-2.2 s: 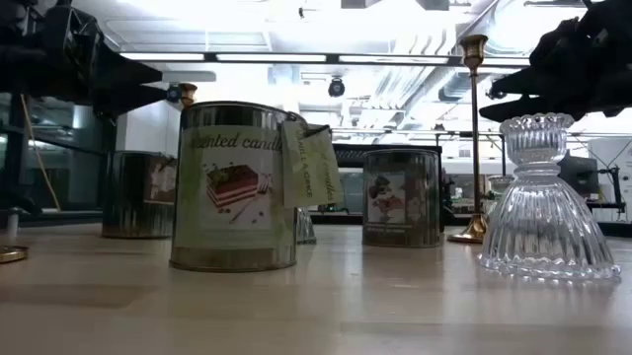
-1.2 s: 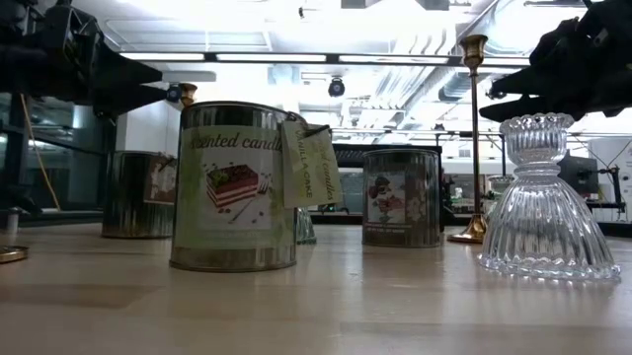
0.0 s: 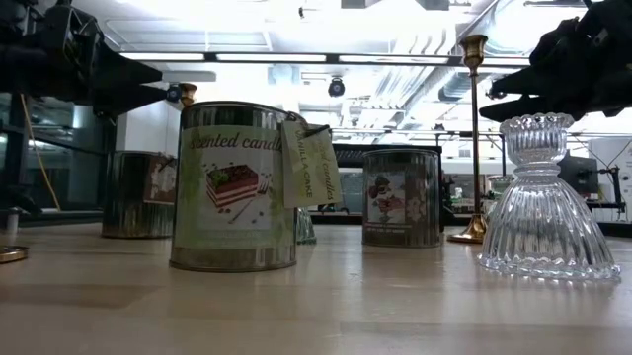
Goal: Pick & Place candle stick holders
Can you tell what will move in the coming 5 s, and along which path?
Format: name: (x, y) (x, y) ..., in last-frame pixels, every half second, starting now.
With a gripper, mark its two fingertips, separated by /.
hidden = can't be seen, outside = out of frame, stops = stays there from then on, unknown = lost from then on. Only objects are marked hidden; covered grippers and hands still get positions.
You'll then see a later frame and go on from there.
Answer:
tall brass candlestick holder: (476, 140) (476, 140) (476, 140) (476, 140) (476, 140) (476, 140) (470, 133) (462, 124) (460, 110) (447, 49) (414, 49)
robot's right gripper: (492, 91)/(480, 113) (492, 90)/(480, 114) (480, 120)/(474, 134) (477, 115)/(471, 129) (470, 102)/(463, 117) (466, 95)/(461, 107) (464, 98)/(463, 100) (454, 81)/(454, 81) (446, 71)/(446, 71) (441, 8)/(441, 8) (409, 18)/(409, 18)

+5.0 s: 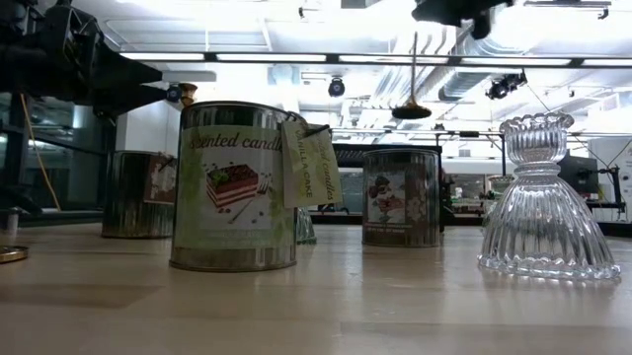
tall brass candlestick holder: (414, 49) (389, 81) (390, 105) (386, 110) stops
robot's right gripper: (409, 18)/(409, 18) (385, 61)/(385, 61) (387, 79)/(387, 79) (384, 85)/(384, 85) (384, 88)/(384, 88) (383, 96)/(388, 97) (394, 82)/(408, 87) (400, 80)/(414, 85) (406, 94)/(419, 103) (433, 117)/(448, 128) (473, 138)/(493, 141)

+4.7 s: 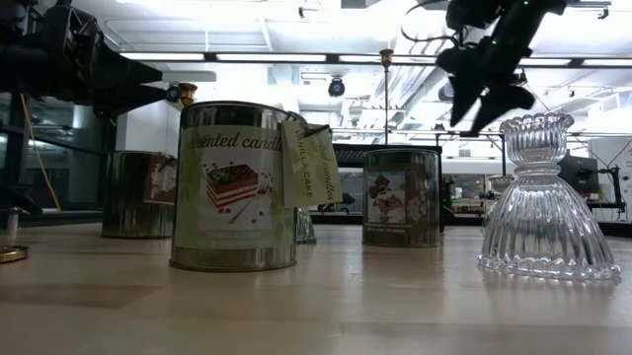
robot's right gripper: (454, 129)/(471, 136) (477, 151)/(497, 151) (484, 174)/(503, 167) (493, 184)/(512, 177) (489, 186)/(508, 179) (489, 186)/(509, 179) (479, 174)/(499, 169) (480, 183)/(500, 178) (480, 189)/(500, 185) (482, 190)/(495, 187) (494, 190)/(500, 189)

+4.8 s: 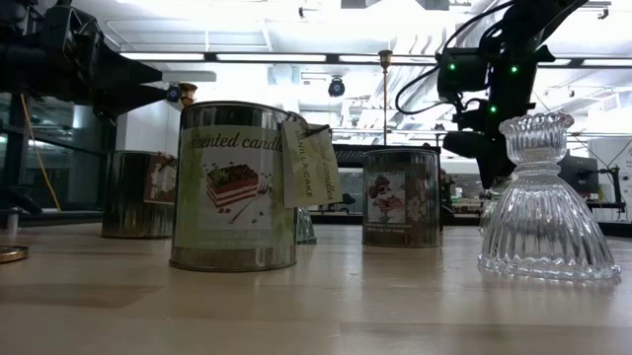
pale green ribbed glass candle holder: (502, 207) (505, 201) (509, 195) (506, 174) (486, 128) (448, 110) (414, 113) (399, 121) (397, 127) (396, 129) (397, 133)
robot's right gripper: (488, 190)/(496, 188) (496, 190)/(501, 189) (505, 179)/(507, 179) (512, 159)/(514, 159) (489, 99)/(490, 99) (450, 80)/(451, 80) (416, 92)/(417, 92) (400, 98)/(401, 98) (400, 105)/(401, 105) (398, 108)/(399, 108) (399, 111)/(400, 111)

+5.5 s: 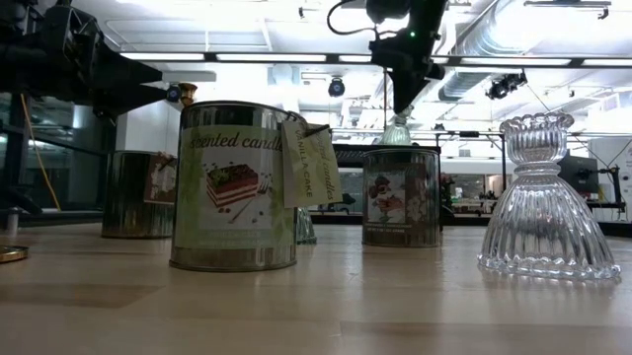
robot's right gripper: (398, 114)/(399, 114) (397, 118)/(398, 118) (396, 118)/(399, 118) (391, 118)/(394, 118) (390, 117)/(393, 118) (384, 116)/(394, 117) (376, 112)/(387, 115) (378, 105)/(389, 108) (397, 84)/(410, 88) (422, 116)/(431, 118) (430, 117)/(434, 119)

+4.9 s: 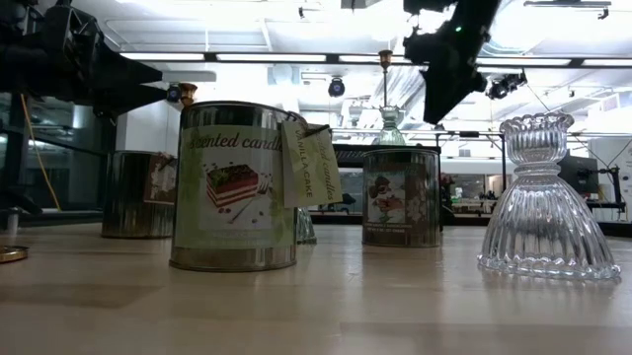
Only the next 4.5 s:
robot's left gripper: (167, 97)/(162, 80) (167, 97)/(162, 80) (167, 97)/(162, 80) (167, 96)/(162, 80) (167, 97)/(162, 80) (167, 94)/(161, 77) (167, 94)/(161, 76) (165, 100)/(167, 90) (154, 105)/(164, 102) (160, 101)/(169, 96)
robot's right gripper: (426, 122)/(431, 124) (393, 109)/(397, 112) (391, 124)/(395, 126) (394, 127)/(399, 128) (390, 130)/(395, 131) stops

